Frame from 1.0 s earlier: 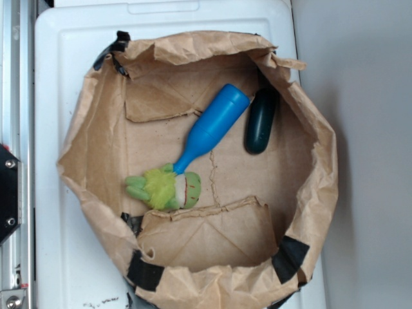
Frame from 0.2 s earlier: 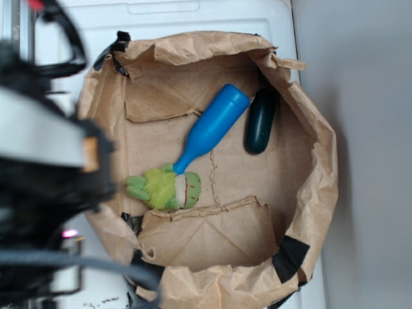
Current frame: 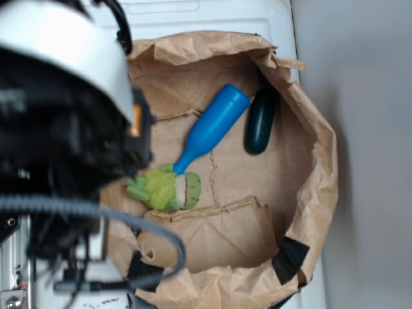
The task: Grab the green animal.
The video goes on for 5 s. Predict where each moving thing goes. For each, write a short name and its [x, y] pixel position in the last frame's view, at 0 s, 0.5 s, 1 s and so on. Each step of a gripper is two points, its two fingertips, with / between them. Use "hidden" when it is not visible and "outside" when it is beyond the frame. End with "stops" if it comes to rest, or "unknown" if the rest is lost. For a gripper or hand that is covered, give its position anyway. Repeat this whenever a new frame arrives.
black robot gripper: [84, 148]/[142, 148] [70, 124]/[126, 133] [68, 119]/[122, 130] [133, 133]/[184, 138] [169, 143]/[215, 143] [159, 157]/[202, 161] [152, 169]/[194, 169] [151, 152]/[198, 156] [161, 134]/[216, 136] [161, 136]/[211, 140] [155, 155]/[199, 158]

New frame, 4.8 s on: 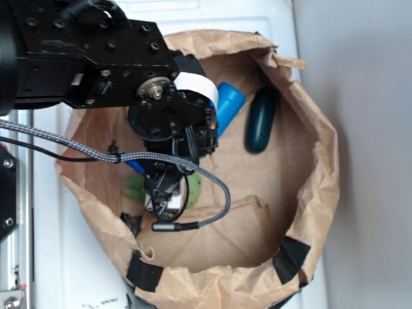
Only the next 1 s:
black robot gripper: [158, 150]/[203, 153] [150, 164]/[193, 165] [142, 177]/[184, 178]

